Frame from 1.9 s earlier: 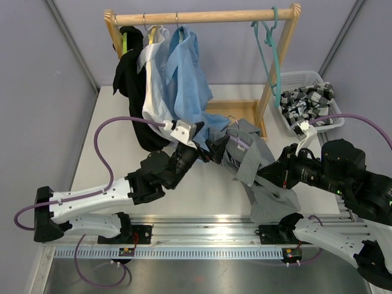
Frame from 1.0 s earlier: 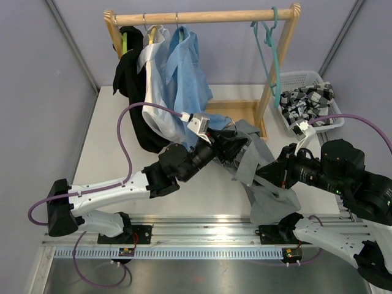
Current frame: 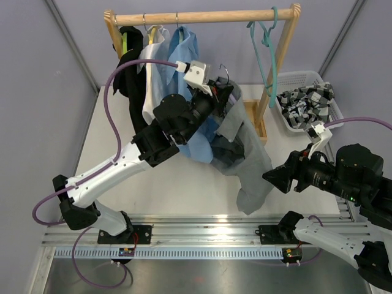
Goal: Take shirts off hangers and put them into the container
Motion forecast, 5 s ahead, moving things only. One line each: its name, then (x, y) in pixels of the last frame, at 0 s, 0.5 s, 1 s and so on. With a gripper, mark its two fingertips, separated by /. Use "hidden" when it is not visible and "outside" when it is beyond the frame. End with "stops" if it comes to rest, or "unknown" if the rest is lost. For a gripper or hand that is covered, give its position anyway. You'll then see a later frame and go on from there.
grey shirt: (242, 144) (242, 139) (243, 134) (243, 129) (245, 123) (254, 134) (259, 154) (257, 169) (249, 178) (242, 186) (242, 188)
purple hanger: (232, 103) (229, 94) (226, 84) (221, 77) (202, 81) (196, 111) (196, 149) (181, 190) (164, 212) (137, 220) (166, 204)
light blue shirt: (191, 95) (191, 96) (190, 96) (188, 97) (179, 98) (179, 97) (182, 97) stops
pale green hanger: (181, 61) hidden hidden hidden hidden (165, 61) stops
robot's left gripper: (232, 86)/(232, 86) (240, 74)/(240, 74) (237, 63)/(238, 63) (217, 53)/(217, 53) (180, 42)/(180, 42) (161, 48)/(161, 48) (224, 95)/(225, 95) (201, 155)/(201, 155) (193, 174)/(193, 175) (168, 184)/(168, 184) (185, 167)/(185, 167)
robot's right gripper: (264, 174)/(276, 168) (261, 175)/(273, 169) (265, 171)/(265, 171) (277, 163)/(277, 163) (315, 144)/(315, 144) (326, 145)/(326, 145) (319, 152)/(319, 152) (308, 147)/(308, 147) (306, 145)/(306, 145) (307, 142)/(307, 142) (290, 149)/(290, 149)

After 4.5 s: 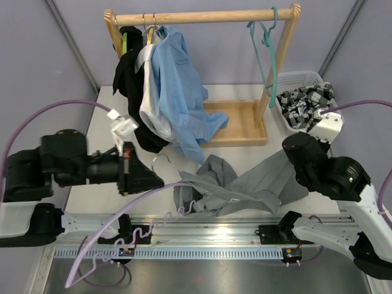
purple hanger: (135, 221) (169, 202) (202, 184) (236, 166) (252, 161) (254, 160) (256, 159) (259, 158) (261, 157) (260, 142) (254, 98)
robot's left gripper: (164, 183)/(164, 183) (195, 167)/(195, 167) (196, 149)/(197, 149) (232, 123)/(233, 123) (247, 122)/(247, 123) (245, 122)/(246, 122) (246, 117)/(246, 117) (248, 123)/(249, 123) (221, 116)/(249, 122) (168, 122)/(192, 125) (168, 146)/(191, 150)
robot's right gripper: (306, 142)/(306, 142) (290, 149)/(290, 149) (287, 147)/(287, 147) (276, 142)/(304, 145) (277, 140)/(304, 140) (256, 148)/(278, 145) (251, 155)/(264, 153) (259, 156)/(261, 155) (260, 156)/(263, 156) (256, 139)/(259, 138) (247, 92)/(250, 91)

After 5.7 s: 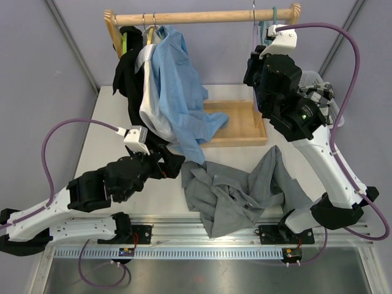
grey shirt: (242, 192) (242, 192) (242, 192) (242, 192) (242, 192) (242, 192) (242, 192) (242, 192) (242, 192) (238, 193) (248, 185)
purple hanger: (255, 64) (254, 61) (249, 62) (249, 62) (248, 62) (247, 62) (246, 62) (245, 62) stops
robot's left gripper: (162, 155)/(184, 157) (159, 156)/(181, 158) (159, 157)/(181, 157) (157, 156)/(178, 157) (149, 159)/(169, 160) (148, 162)/(168, 163) (145, 163)/(164, 164) (145, 165)/(163, 165) (146, 165)/(165, 165) stops
robot's right gripper: (252, 60)/(255, 60) (253, 58)/(255, 59) (242, 60)/(268, 67) (220, 82)/(246, 76) (167, 105)/(190, 94) (162, 94)/(187, 82) (151, 93)/(176, 83) (186, 134)/(211, 122) (230, 185)/(253, 181) (225, 203)/(245, 205) (232, 200)/(232, 200)

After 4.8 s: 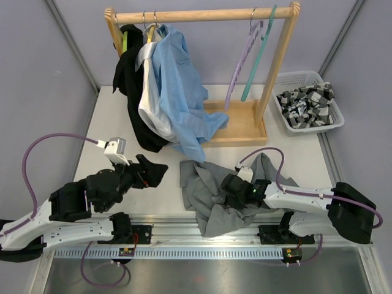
grey shirt: (234, 194) (265, 176) (296, 158) (318, 130) (324, 84) (326, 53) (325, 51) (311, 85) (307, 99) (308, 102) (309, 102)
robot's left gripper: (147, 165)/(167, 166) (146, 166)/(166, 166) (147, 166)/(167, 166) (149, 164)/(169, 166) (145, 164)/(165, 165) (144, 163)/(165, 163) (147, 161)/(169, 162) (152, 160)/(174, 161) (149, 163)/(170, 164) stops
robot's right gripper: (230, 204)/(230, 204) (247, 171)/(247, 171) (295, 140)/(295, 140) (354, 89)/(354, 89) (337, 29)/(337, 29) outside outside (306, 81)/(306, 81) (294, 103)/(294, 103) (297, 81)/(311, 94) (306, 51)/(327, 63)

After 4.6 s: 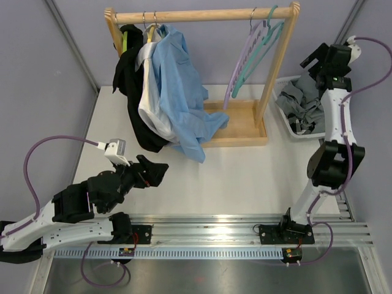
light blue shirt: (184, 97) (184, 97) (184, 97) (183, 97) (183, 97) (184, 96) (186, 95) (197, 97) (226, 104) (251, 136) (248, 160)
pale green hanger: (165, 60) (165, 60) (165, 60) (165, 60) (167, 59) (170, 56) (174, 54) (189, 55) (224, 62) (238, 96) (223, 121)
robot's left gripper: (148, 164)/(167, 165) (149, 164)/(168, 165) (151, 164)/(170, 165) (146, 166)/(163, 167) (141, 168)/(158, 168) (140, 169)/(156, 169) (141, 169)/(156, 169) (141, 171)/(157, 171) (147, 163)/(166, 165) (156, 151)/(175, 156) (171, 136)/(185, 149)
robot's right gripper: (307, 64)/(322, 78) (286, 55)/(308, 57) (208, 87)/(222, 74) (154, 94)/(175, 81) (157, 92)/(179, 83) (177, 82)/(186, 79) (182, 75)/(185, 73) (199, 68)/(202, 67) (245, 93)/(248, 92) (276, 129)/(278, 127) (287, 147)/(289, 145)

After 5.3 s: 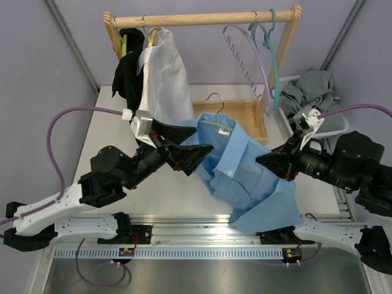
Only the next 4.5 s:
light blue shirt: (246, 173) (248, 176) (245, 172) (240, 163) (235, 154) (225, 140) (228, 142) (235, 148) (239, 153) (215, 161)
pale green hanger: (216, 135) (222, 138) (222, 132) (219, 121) (215, 110) (199, 90) (192, 92) (181, 106) (176, 121) (163, 120)
robot's left gripper: (197, 129)/(213, 145) (220, 122)/(241, 138) (232, 121)/(234, 122) (232, 108)/(232, 109) (223, 84)/(223, 84) (202, 60)/(202, 60) (191, 60)/(191, 60) (170, 79)/(171, 79) (160, 91)/(160, 92) (117, 89)/(118, 89)
robot's right gripper: (259, 157)/(261, 155) (265, 166)/(267, 164) (266, 167)/(267, 165) (259, 166)/(272, 155) (264, 172)/(278, 160) (272, 170)/(274, 168) (291, 161)/(291, 161) (331, 145)/(331, 145) (339, 142)/(339, 142) (373, 145)/(373, 145)

